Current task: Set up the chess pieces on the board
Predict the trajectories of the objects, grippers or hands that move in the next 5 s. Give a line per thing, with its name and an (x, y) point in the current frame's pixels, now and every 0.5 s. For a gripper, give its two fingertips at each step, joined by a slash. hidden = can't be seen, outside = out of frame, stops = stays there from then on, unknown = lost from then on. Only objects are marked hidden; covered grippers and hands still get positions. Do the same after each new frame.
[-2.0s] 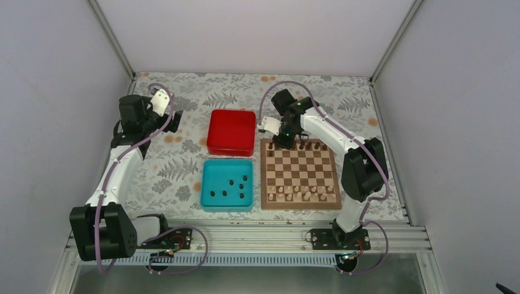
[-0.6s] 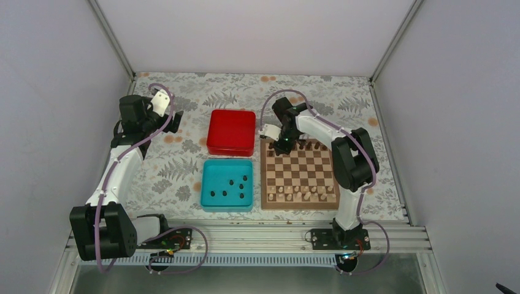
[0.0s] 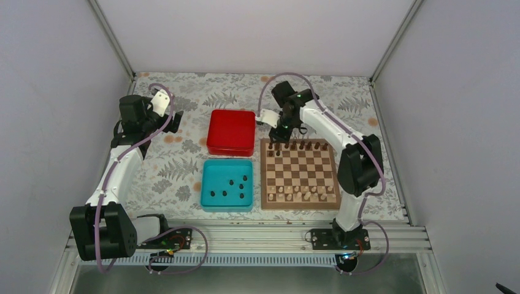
dark chess pawn: (232, 182) (232, 182) hidden hidden hidden hidden hidden hidden hidden hidden (286, 153)
robot's right gripper: (272, 143)/(275, 136) (236, 174)/(236, 164) (232, 185)/(232, 174) (232, 186)/(232, 182) (234, 179)/(233, 177) (279, 153)/(280, 151) (288, 156)/(289, 154) (286, 155)/(287, 153) (287, 155)/(288, 153) (286, 154)/(288, 151) (280, 147)/(282, 141)

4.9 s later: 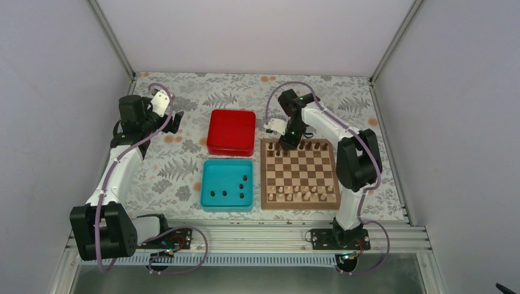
dark chess pawn: (245, 178) hidden hidden hidden hidden hidden hidden hidden hidden hidden (293, 153)
robot's right gripper: (285, 150)/(287, 145) (245, 172)/(246, 162) (245, 181)/(245, 171) (245, 181)/(245, 171) (245, 178)/(245, 174) (246, 168)/(246, 167) (289, 145)/(290, 143) (296, 151)/(296, 150) (294, 153)/(295, 152) (292, 151)/(295, 146) (253, 165)/(254, 153)

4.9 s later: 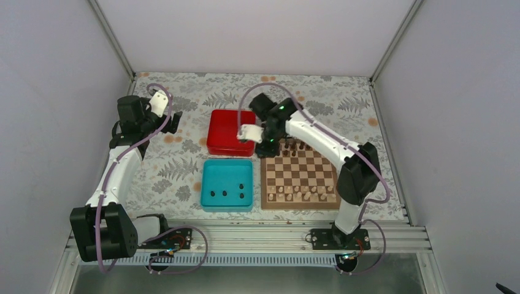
dark chess pawn: (241, 186) (241, 186) (241, 186) hidden hidden hidden hidden hidden hidden hidden (301, 153)
robot's right gripper: (260, 157)/(263, 147) (243, 181)/(243, 170) (242, 186)/(242, 175) (241, 187)/(241, 178) (241, 186)/(241, 183) (244, 168)/(244, 166) (299, 151)/(300, 149) (302, 153)/(303, 152) (301, 153)/(302, 152) (300, 156)/(304, 151) (274, 148)/(276, 139)

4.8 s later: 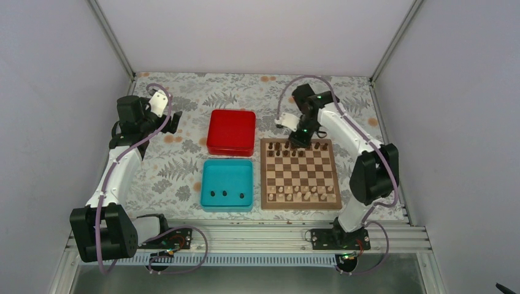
dark chess pawn: (213, 193) (213, 193) (213, 193) hidden hidden hidden hidden hidden hidden hidden (309, 153)
robot's right gripper: (293, 147)/(296, 140) (242, 160)/(243, 149) (218, 191)/(216, 179) (214, 197)/(212, 187) (212, 196)/(211, 194) (219, 169)/(219, 167) (299, 147)/(300, 146) (312, 153)/(313, 151) (309, 153)/(310, 151) stops

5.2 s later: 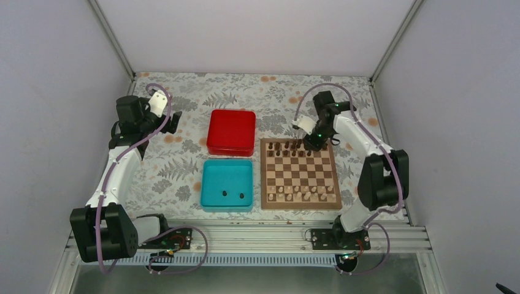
robot's right gripper: (305, 149)/(309, 143) (240, 163)/(242, 150) (228, 189)/(227, 176) (225, 195)/(224, 183) (225, 194)/(225, 191) (235, 169)/(235, 166) (309, 148)/(310, 147) (319, 156)/(320, 154) stops

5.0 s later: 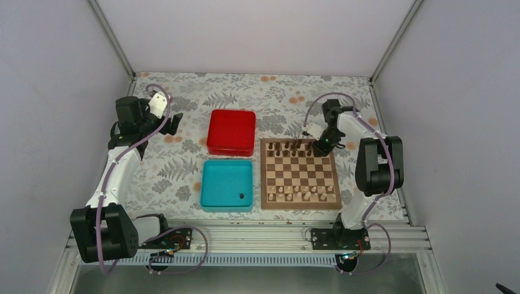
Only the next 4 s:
robot's right gripper: (316, 155)/(320, 152) (280, 158)/(283, 149) (247, 195)/(247, 184) (242, 200)/(241, 189) (242, 199)/(242, 196) (250, 171)/(250, 169) (318, 151)/(319, 150) (325, 155)/(327, 154) (324, 153)/(326, 151)

